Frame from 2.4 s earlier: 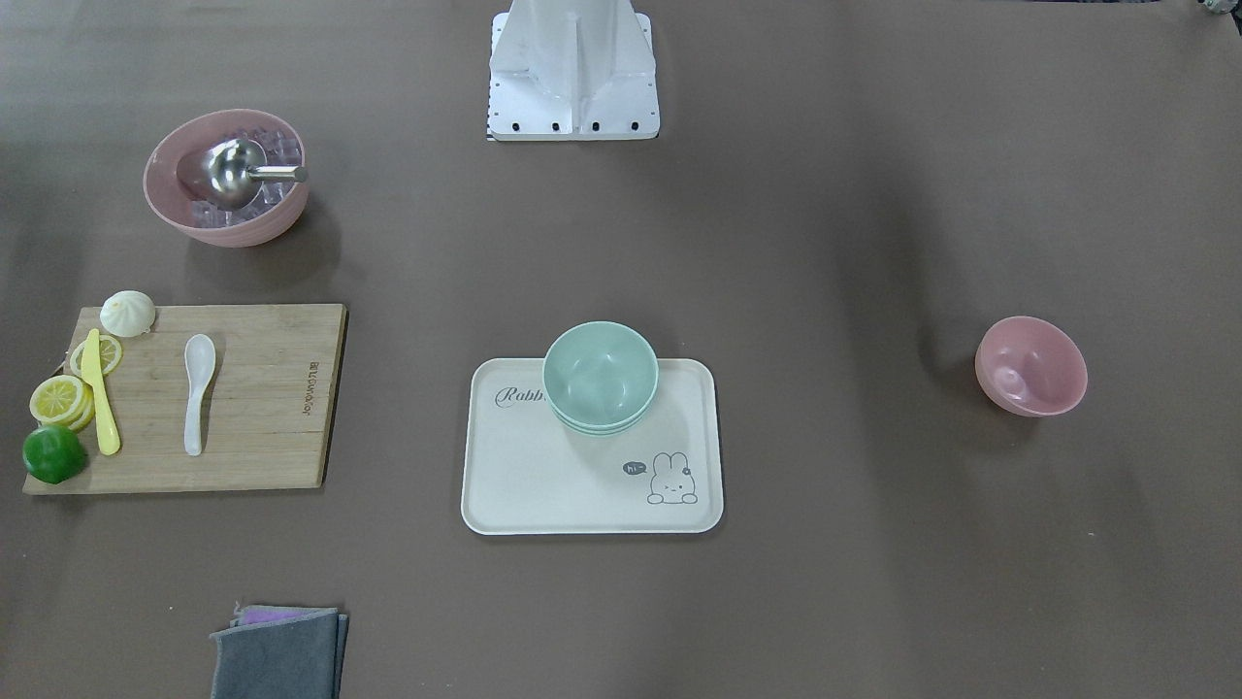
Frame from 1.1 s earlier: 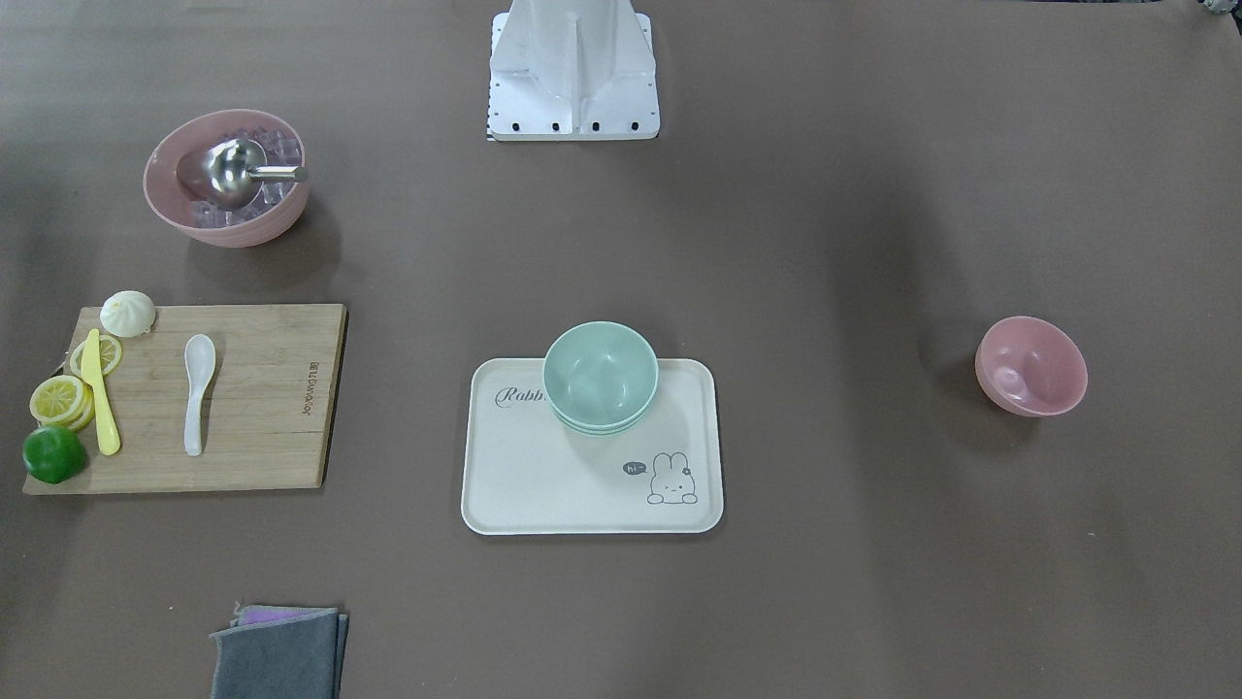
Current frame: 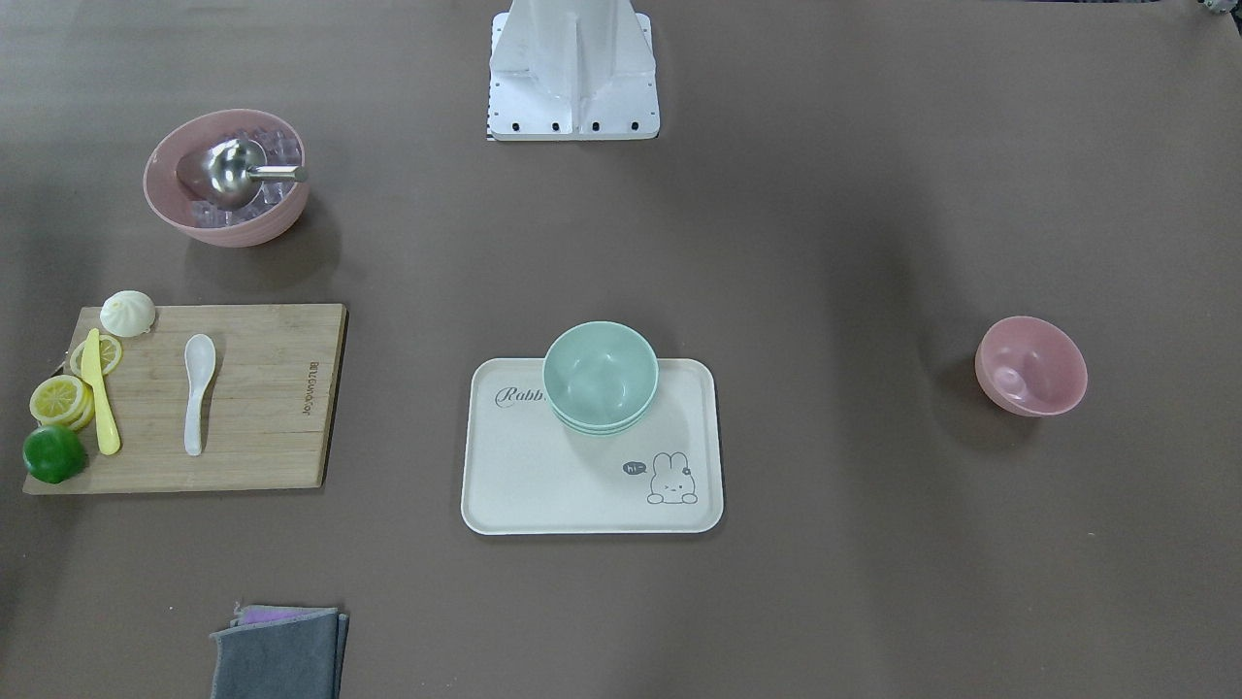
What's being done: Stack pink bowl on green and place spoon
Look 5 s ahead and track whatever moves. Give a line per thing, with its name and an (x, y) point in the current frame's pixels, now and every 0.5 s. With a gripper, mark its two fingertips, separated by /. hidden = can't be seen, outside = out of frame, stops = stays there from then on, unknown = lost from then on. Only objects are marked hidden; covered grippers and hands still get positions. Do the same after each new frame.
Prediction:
small pink bowl: (1030, 365) (1030, 365) (1030, 365) (1028, 366) (1012, 370) (997, 375) (964, 379) (780, 385) (692, 380) (644, 371) (605, 363)
robot's left gripper: outside outside (1219, 392)/(1147, 373) (1133, 390)/(1073, 374) (1088, 381)/(1070, 376) (1072, 379)/(1070, 378) (1026, 396)/(1024, 395) (851, 398)/(848, 398) (665, 378)/(662, 378) (644, 370)/(641, 370) (667, 360)/(664, 360)

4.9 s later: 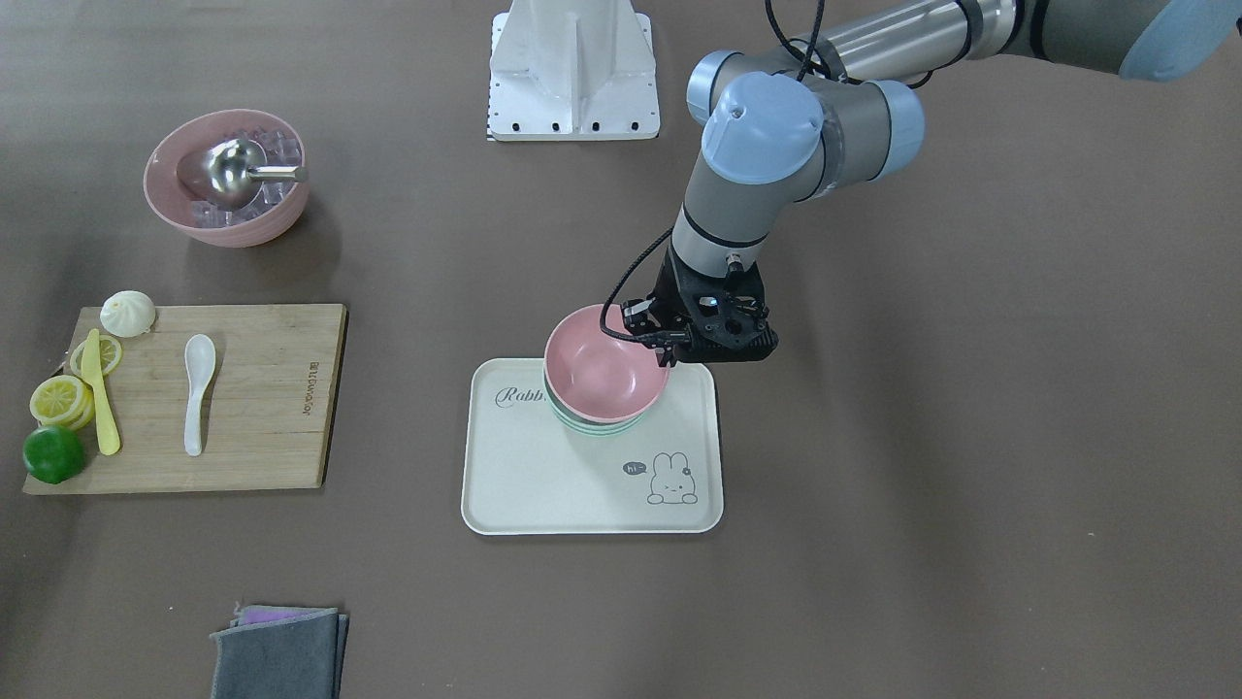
robot's left gripper: (667, 360)/(664, 360) (664, 357)/(661, 358) (660, 356)/(657, 356) (659, 359)/(656, 359) (659, 361)/(657, 361) (661, 363)/(658, 363) (663, 365)/(657, 365) (707, 377)/(643, 378) (886, 384)/(808, 370) (1087, 380)/(1006, 358) (1117, 378)/(1035, 356)
robot's right gripper: outside outside outside outside outside outside outside outside (25, 421)/outside (174, 447)/(102, 444) (218, 427)/(172, 425)

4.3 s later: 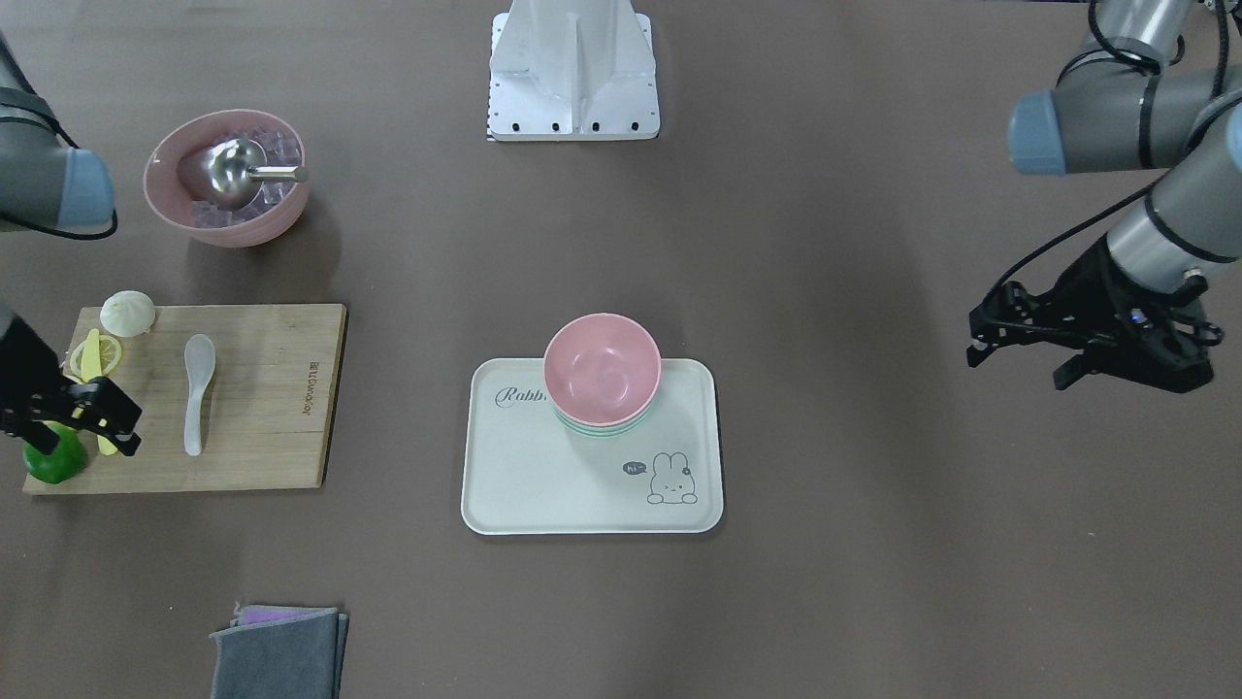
white spoon: (198, 388) (198, 388) (198, 388) (198, 388) (226, 404) (257, 421) (288, 438) (401, 424) (517, 405) (550, 399) (577, 394)
robot's left gripper: (1048, 383)/(968, 361) (1115, 378)/(1033, 356) (1119, 379)/(1037, 357) (1119, 379)/(1036, 357) (1118, 379)/(1035, 358) (1144, 384)/(1060, 362) outside outside outside stops
robot's right gripper: (136, 446)/(59, 444) (212, 438)/(165, 435) (216, 405)/(171, 404) (221, 402)/(186, 402) (214, 403)/(200, 403) (226, 428)/(211, 427) (286, 457)/(271, 452) (400, 448)/(386, 441) (530, 427)/(517, 419) (577, 419)/(565, 411) (580, 409)/(566, 401)

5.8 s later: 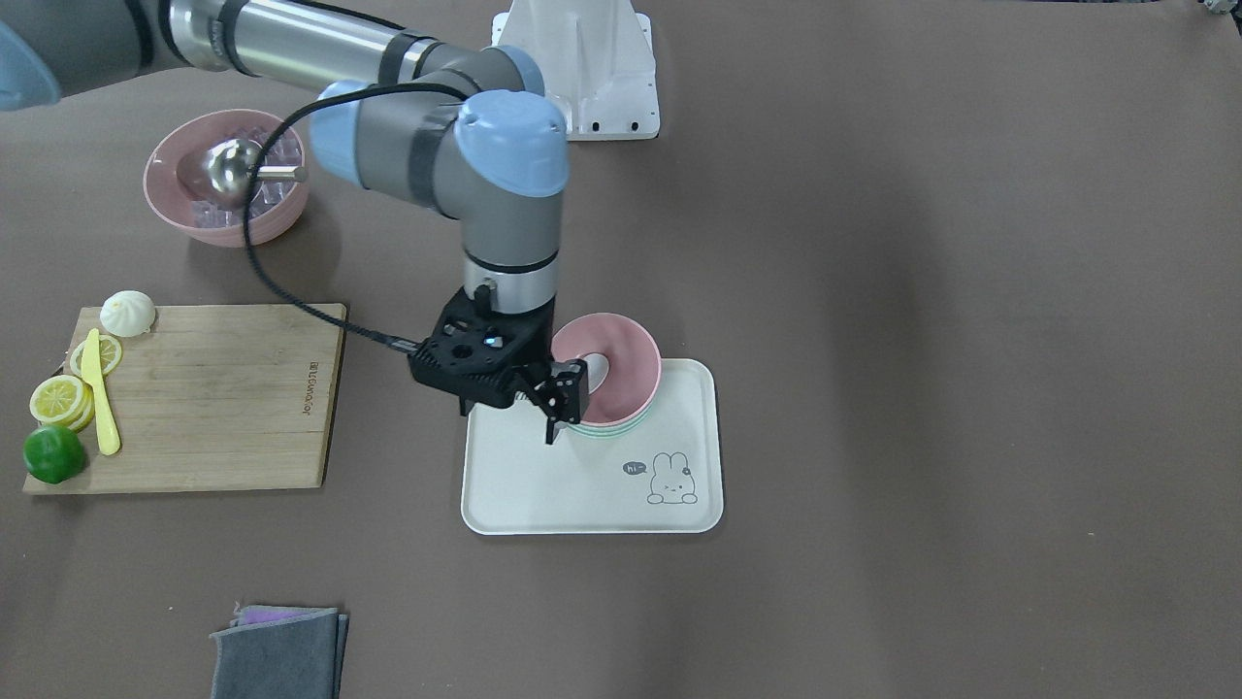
robot's right gripper: (555, 438)/(478, 412) (304, 463)/(209, 453) (94, 391)/outside outside outside outside outside outside stops

